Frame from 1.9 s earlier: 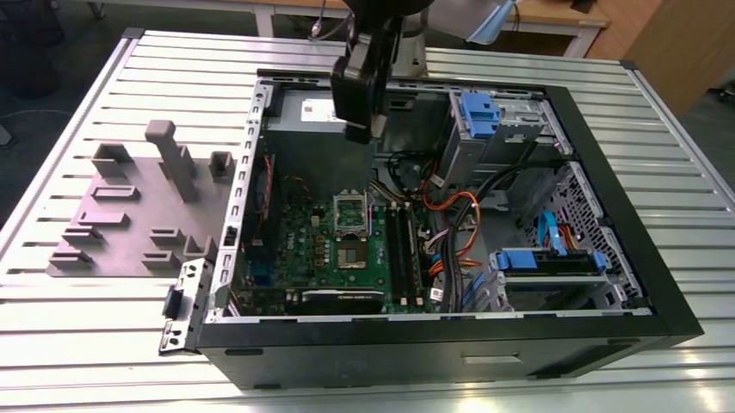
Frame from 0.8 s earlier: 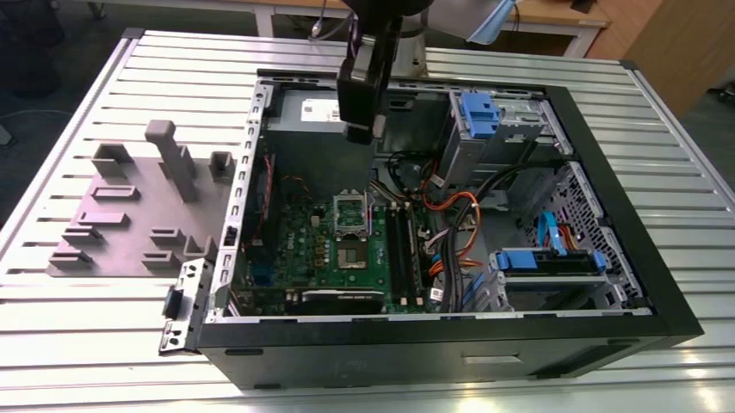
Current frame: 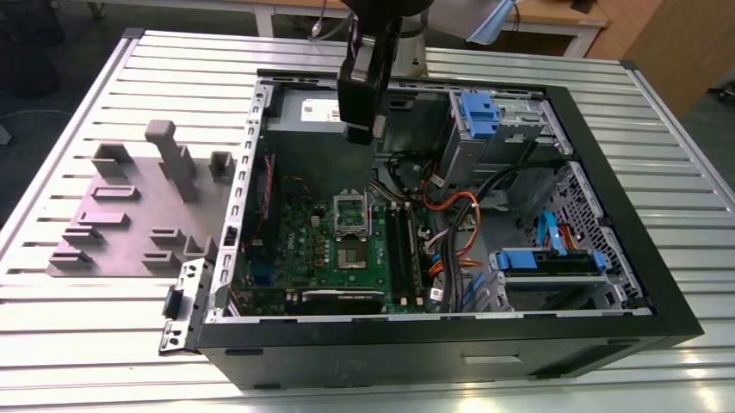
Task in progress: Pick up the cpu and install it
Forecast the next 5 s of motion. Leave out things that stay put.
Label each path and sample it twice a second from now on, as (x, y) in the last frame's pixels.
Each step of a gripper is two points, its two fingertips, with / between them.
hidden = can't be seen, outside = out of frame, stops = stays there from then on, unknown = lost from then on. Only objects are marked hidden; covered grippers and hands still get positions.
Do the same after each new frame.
square silver CPU chip: (367, 125) (368, 126) (369, 126) (370, 127) (370, 128) (370, 129) (370, 131) (369, 135) (368, 140) (367, 146) (367, 151)
gripper: (369, 117)/(361, 144) (370, 117)/(361, 144) (371, 118)/(359, 144) (373, 120)/(358, 144) (375, 121)/(356, 144) (376, 122)/(355, 144) (378, 124)/(354, 144) (379, 129)/(353, 148) (379, 136)/(352, 154) (379, 143)/(351, 160) (380, 149)/(350, 163)

